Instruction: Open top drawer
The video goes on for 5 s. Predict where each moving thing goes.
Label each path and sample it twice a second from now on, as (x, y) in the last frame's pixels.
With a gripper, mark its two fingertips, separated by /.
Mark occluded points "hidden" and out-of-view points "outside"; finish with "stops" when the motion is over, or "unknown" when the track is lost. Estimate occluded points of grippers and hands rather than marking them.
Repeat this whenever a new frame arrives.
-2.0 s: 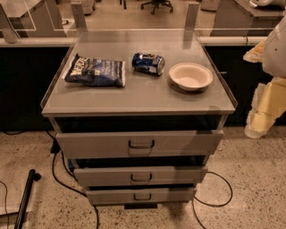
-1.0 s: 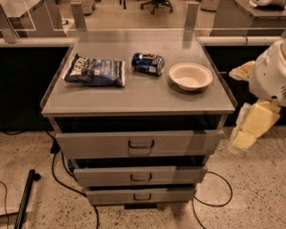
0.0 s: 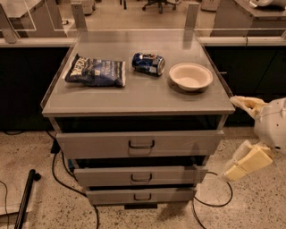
white gripper with yellow fingers: (231, 99)/(223, 178) (221, 99)/(209, 175) (210, 105)/(196, 172) (200, 112)/(186, 172) (193, 115)/(180, 175) (183, 119)/(172, 177) (177, 120)/(167, 176) (176, 121)/(165, 174) (176, 123)/(164, 172) stops

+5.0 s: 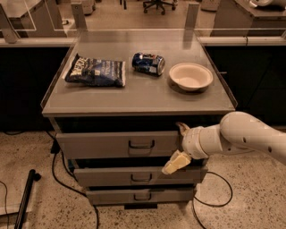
gray drawer with black handle: (140, 142) (140, 143) (140, 144) (140, 147) (140, 149) (140, 152) (140, 153) (140, 153) (140, 153) (140, 153) (140, 156)
white gripper with yellow fingers: (177, 123)/(164, 171) (175, 127)/(166, 160) (174, 130)/(168, 148) (172, 134)/(168, 149) (171, 139)/(168, 149) (172, 143)/(169, 154) (172, 144)/(169, 155) (172, 143)/(168, 155) (172, 142)/(168, 155) (172, 143)/(168, 157) (172, 149)/(170, 161)

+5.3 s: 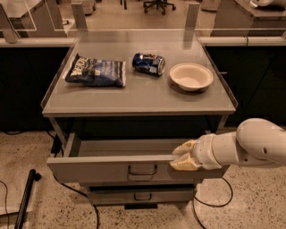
gray drawer with black handle: (140, 157) (140, 158) (140, 159) (140, 160) (140, 160) (140, 164) (140, 167) stops
white gripper with yellow fingers: (173, 153)/(171, 164) (174, 153)/(171, 165) (175, 154)/(172, 166) (178, 151)/(172, 172) (177, 154)/(172, 168) (179, 163)/(175, 176) (179, 169)/(176, 181) (180, 171)/(177, 184) (181, 173)/(177, 186) (181, 172)/(178, 185) (182, 170)/(178, 185)

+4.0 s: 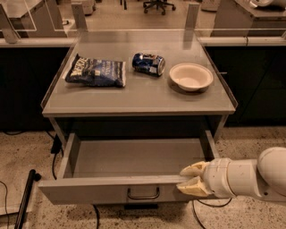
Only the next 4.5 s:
gray drawer with black handle: (140, 169) (140, 169) (140, 168) (140, 169) (140, 173) (141, 175) (141, 177) stops
white gripper with yellow fingers: (181, 173)/(177, 186) (181, 172)/(178, 185) (182, 170)/(178, 185) (183, 172)/(179, 186) (185, 179)/(181, 193) (186, 183)/(182, 197) (187, 187)/(183, 201) (188, 190)/(183, 204) (194, 182)/(185, 212) (203, 169)/(187, 225)

